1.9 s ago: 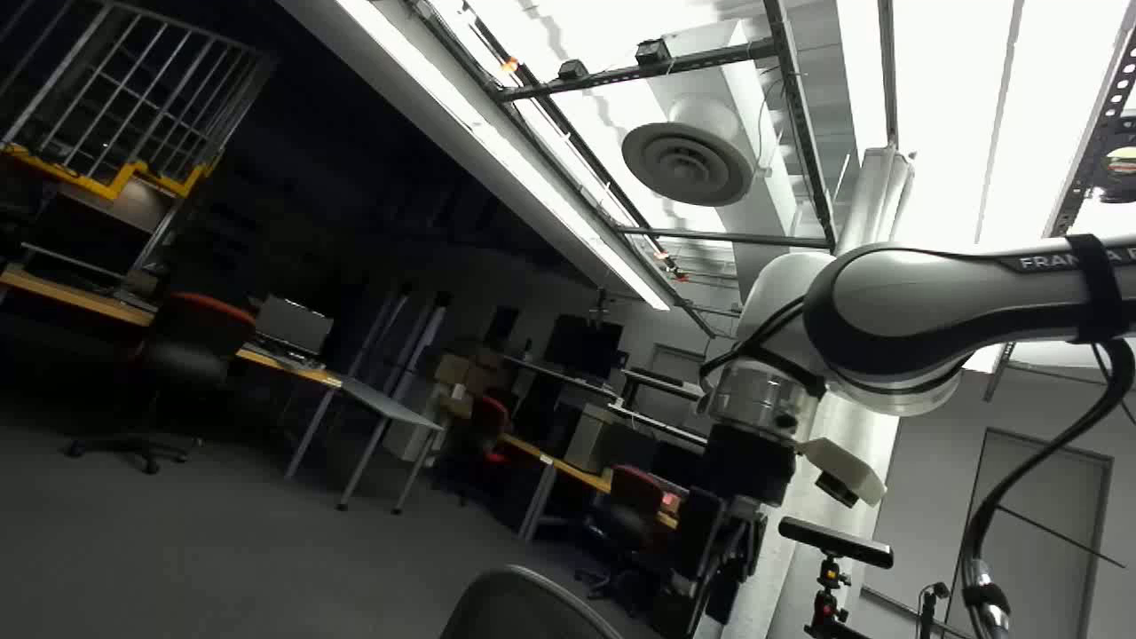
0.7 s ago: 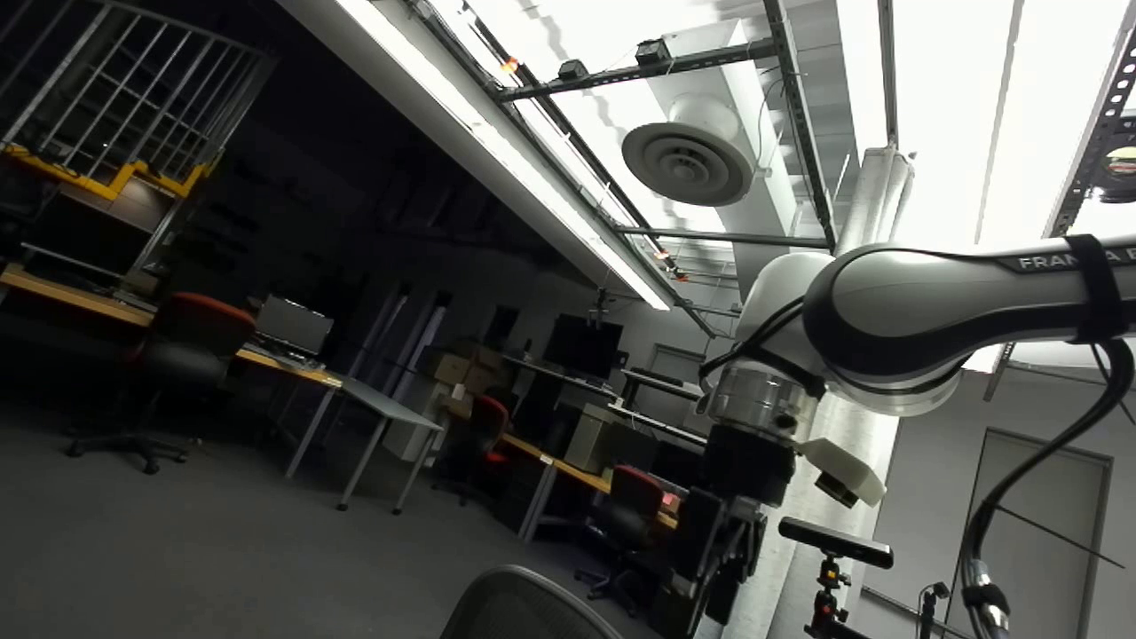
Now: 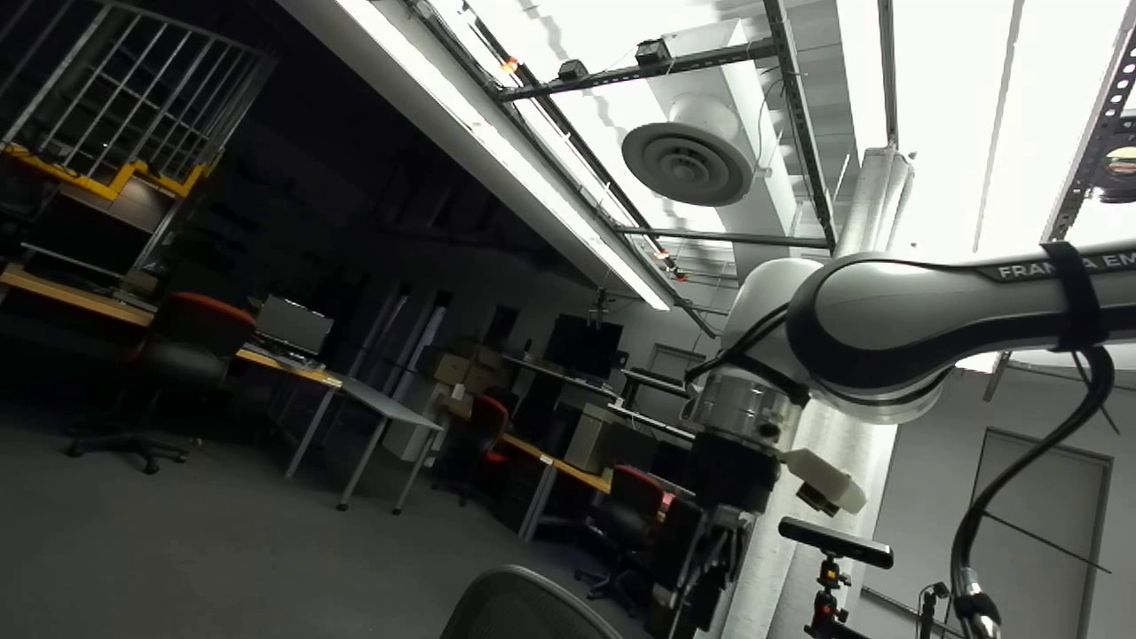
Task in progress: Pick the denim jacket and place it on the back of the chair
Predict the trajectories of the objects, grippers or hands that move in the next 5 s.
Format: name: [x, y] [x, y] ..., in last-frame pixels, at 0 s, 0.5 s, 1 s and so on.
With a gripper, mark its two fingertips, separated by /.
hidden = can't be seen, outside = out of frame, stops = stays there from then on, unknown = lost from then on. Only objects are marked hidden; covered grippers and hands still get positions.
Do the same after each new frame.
gripper: [698, 622]/[659, 633] outside outside outside outside outside outside outside outside outside outside

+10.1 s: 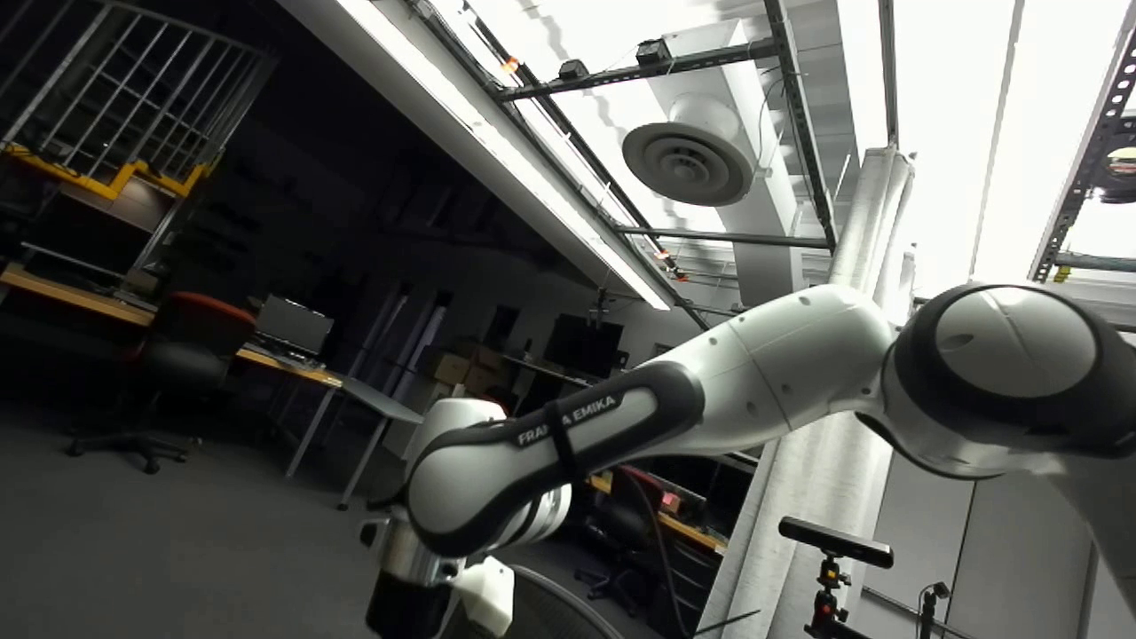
blue denim jacket: hidden [382, 595] [420, 565] [460, 533] [498, 526] [533, 540] [568, 554] [574, 551] [569, 543] [565, 535] [573, 543]
gripper: outside [416, 541]/[414, 543] [480, 420]/[478, 420] [544, 350]/[543, 349] [611, 320]/[610, 319] [662, 342]/[661, 341] [667, 397]/[665, 396] [647, 520]/[645, 519] [641, 482]/[639, 481] [649, 391]/[647, 390] [720, 348]/[718, 346]

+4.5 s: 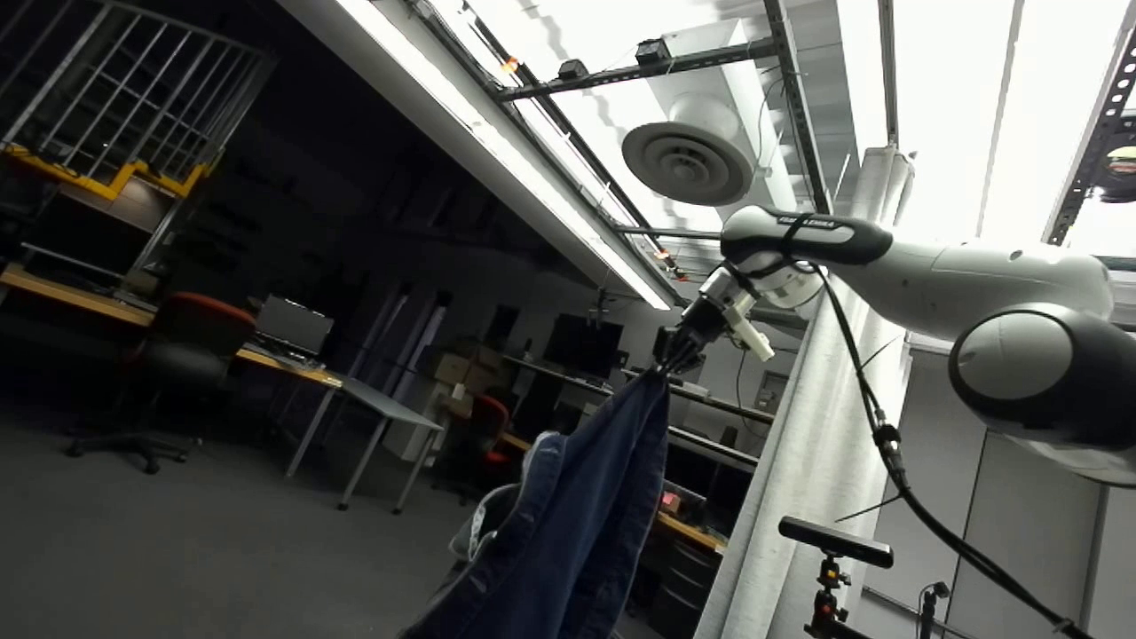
blue denim jacket: [564, 534] [574, 544] [583, 553] [596, 558] [615, 555] [609, 565] [534, 612] stops
gripper: [652, 386]/[651, 385] [724, 349]/[722, 347] [705, 420]/[703, 419] [682, 455]/[680, 454] [713, 438]/[711, 437] [768, 429]/[763, 425] [788, 425]/[766, 410] [770, 411]/[744, 391] [709, 397]/[690, 380] [652, 408]/[640, 396] [611, 449]/[600, 442]

